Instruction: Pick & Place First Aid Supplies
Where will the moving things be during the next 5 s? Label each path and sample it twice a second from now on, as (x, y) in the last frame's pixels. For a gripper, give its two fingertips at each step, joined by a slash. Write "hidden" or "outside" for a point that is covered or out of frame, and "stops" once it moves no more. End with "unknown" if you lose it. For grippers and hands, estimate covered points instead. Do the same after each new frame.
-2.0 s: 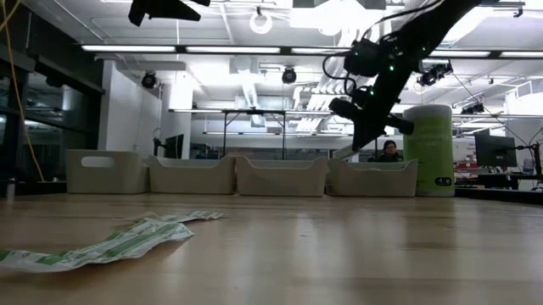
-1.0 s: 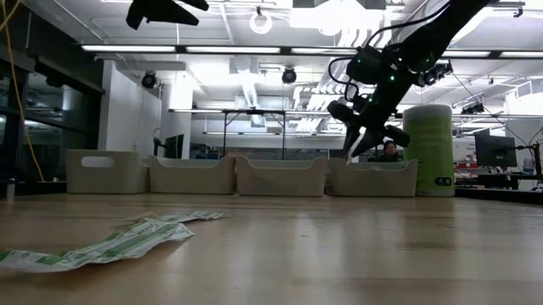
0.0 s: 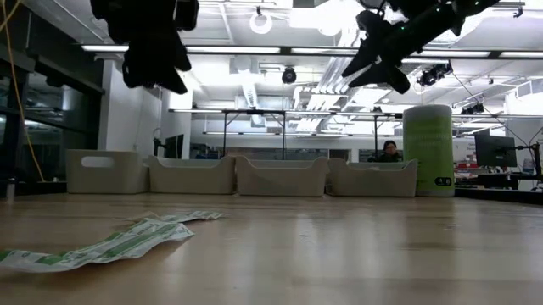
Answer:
green and white wrapped bandage: (176, 217) (176, 217) (176, 217) (175, 217) (180, 208) (184, 202) (184, 202) stops
robot's left gripper: (187, 88)/(191, 66) (151, 109)/(143, 94) (162, 112)/(161, 111) (137, 169)/(136, 169) (134, 241)/(134, 241) (108, 272)/(108, 272) (105, 273)/(105, 273) (106, 273)/(106, 273) (105, 273)/(105, 273) (106, 273)/(106, 273) (130, 235)/(118, 238)
robot's right gripper: (342, 78)/(348, 87) (333, 60)/(338, 72) (318, 73)/(325, 86) (308, 90)/(316, 103) (308, 89)/(316, 102) (297, 124)/(308, 141) (249, 153)/(265, 184) (202, 153)/(225, 196) (215, 184)/(234, 212) (227, 202)/(228, 204) (229, 205)/(229, 205)

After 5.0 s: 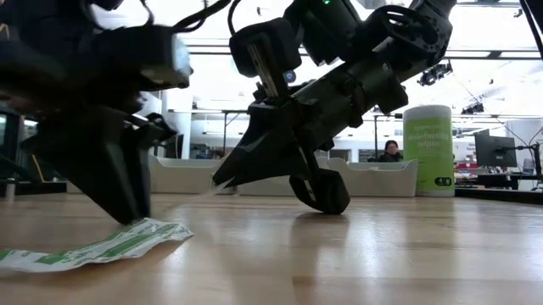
green and white wrapped bandage: (188, 202) (237, 170) (286, 138) (334, 112) (349, 118) (353, 141) (360, 157) (363, 169) stops
robot's left gripper: (130, 235)/(118, 238) (136, 150)/(122, 150) (158, 123)/(153, 121) (208, 113)/(211, 106) (230, 85)/(235, 76) (230, 87)/(236, 78) (231, 96)/(238, 87) (231, 96)/(238, 87) (207, 100)/(213, 91) (193, 100)/(193, 88) (166, 124)/(159, 110)
robot's right gripper: (229, 205)/(229, 205) (242, 191)/(242, 191) (292, 131)/(292, 131) (342, 97)/(342, 97) (354, 100)/(354, 100) (353, 127)/(353, 127) (361, 152)/(361, 152) (365, 155)/(365, 156) (366, 139)/(369, 140) (359, 100)/(363, 105) (341, 77)/(345, 86)

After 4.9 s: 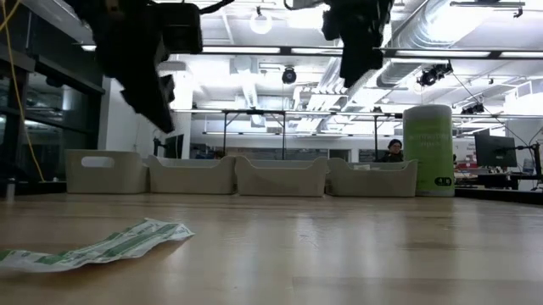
green and white wrapped bandage: (95, 249) (95, 249) (95, 249) (95, 249) (95, 246) (94, 241) (94, 237) (95, 237) (96, 236) (98, 234) (101, 231)
robot's left gripper: (171, 128)/(166, 115) (148, 117)/(142, 97) (142, 105)/(149, 62) (93, 145)/(137, 81) (67, 231)/(117, 192) (26, 303)/(81, 272) outside/(65, 291) outside/(75, 287) outside/(75, 287) outside/(76, 287) (49, 300)/(85, 283)
robot's right gripper: (345, 79)/(349, 88) (331, 79)/(334, 90) (328, 93)/(327, 104) (341, 106)/(335, 114) (346, 103)/(338, 113) (355, 87)/(345, 103) (330, 77)/(315, 109) (273, 112)/(261, 153) (219, 163)/(215, 202) (174, 167)/(176, 206) (178, 201)/(180, 225)

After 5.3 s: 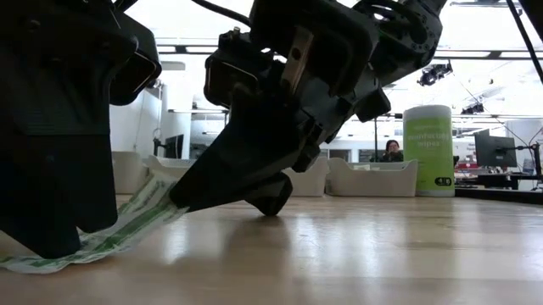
green and white wrapped bandage: (103, 230) (110, 225) (233, 219) (276, 182) (319, 145) (362, 108) (363, 131) (363, 154) (364, 163) (366, 172) (366, 172)
robot's left gripper: (49, 301)/(85, 283) (64, 240)/(94, 217) (135, 85)/(154, 59) (166, 54)/(176, 43) (212, 61)/(216, 50) (178, 70)/(177, 57) (147, 70)/(146, 56) (140, 103)/(140, 91) (138, 103)/(136, 91) (136, 99)/(131, 86) (134, 98)/(129, 84)
robot's right gripper: (180, 221)/(181, 225) (202, 235)/(202, 235) (252, 212)/(251, 212) (289, 125)/(289, 125) (333, 80)/(333, 80) (371, 97)/(371, 97) (366, 135)/(366, 135) (372, 145)/(372, 145) (361, 139)/(368, 142) (366, 107)/(379, 115) (364, 55)/(368, 73)

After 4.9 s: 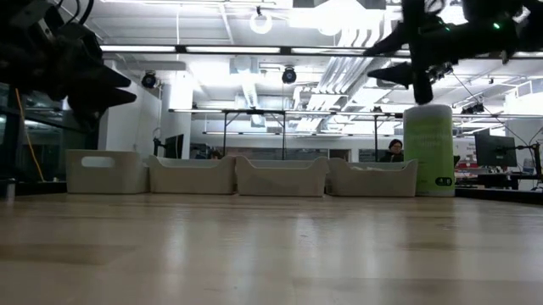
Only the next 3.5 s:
robot's left gripper: (134, 98)/(129, 84) (133, 98)/(128, 83) (139, 101)/(137, 89) (145, 87)/(143, 76) (147, 77)/(144, 65) (146, 85)/(144, 74) stops
robot's right gripper: (360, 58)/(366, 75) (386, 68)/(388, 87) (409, 71)/(410, 89) (411, 70)/(412, 83) (410, 99)/(409, 110) stops

